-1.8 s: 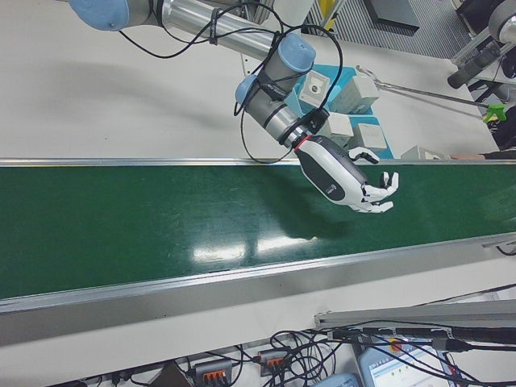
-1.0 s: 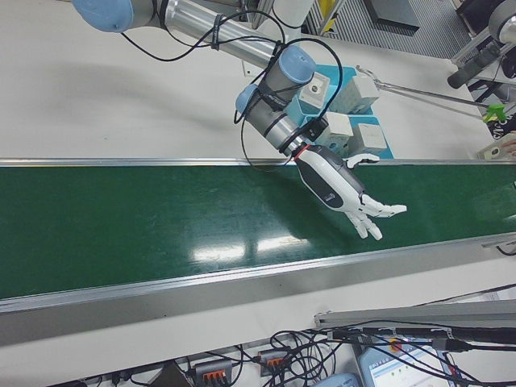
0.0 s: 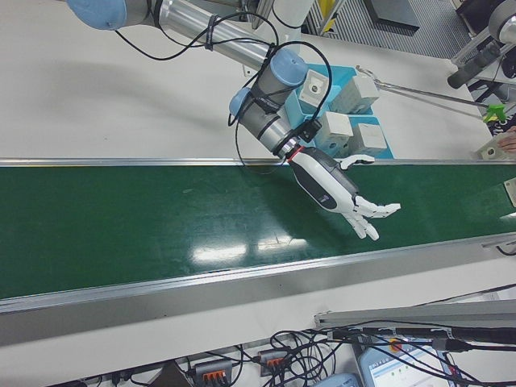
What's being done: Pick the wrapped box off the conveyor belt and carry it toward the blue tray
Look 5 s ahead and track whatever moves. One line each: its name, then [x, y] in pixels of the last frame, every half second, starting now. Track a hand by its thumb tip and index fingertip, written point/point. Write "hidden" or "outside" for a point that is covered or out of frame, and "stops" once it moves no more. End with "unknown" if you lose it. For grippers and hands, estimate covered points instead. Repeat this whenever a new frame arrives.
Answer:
plastic-wrapped beige box: [514, 189] [513, 189] [512, 189] [509, 188] [507, 188] [504, 188] [501, 187] [496, 187] [492, 187] [488, 186] [482, 187]

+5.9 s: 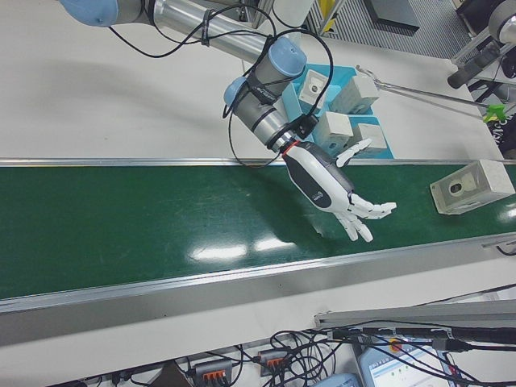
plastic-wrapped beige box: [472, 187] [465, 187] [457, 188] [449, 188] [441, 188] [433, 189] [425, 189] [416, 189] [408, 189] [400, 188] [393, 187]
white five-fingered robot hand: [371, 140]/[396, 205] [374, 152]/[398, 207] [377, 163]/[400, 209] stops

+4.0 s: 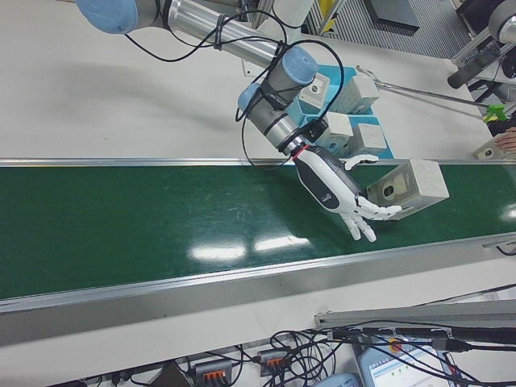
plastic-wrapped beige box: [408, 189] [401, 188] [393, 187] [386, 185] [383, 179] [385, 167] [386, 154] [386, 131] [386, 108] [385, 94] [384, 96]
white five-fingered robot hand: [378, 159]/[401, 208] [378, 159]/[401, 208] [377, 159]/[401, 209] [376, 158]/[400, 209] [373, 154]/[400, 202] [369, 146]/[400, 186] [365, 136]/[401, 170] [367, 114]/[399, 146] [370, 92]/[398, 122] [371, 77]/[402, 111] [372, 77]/[410, 116]

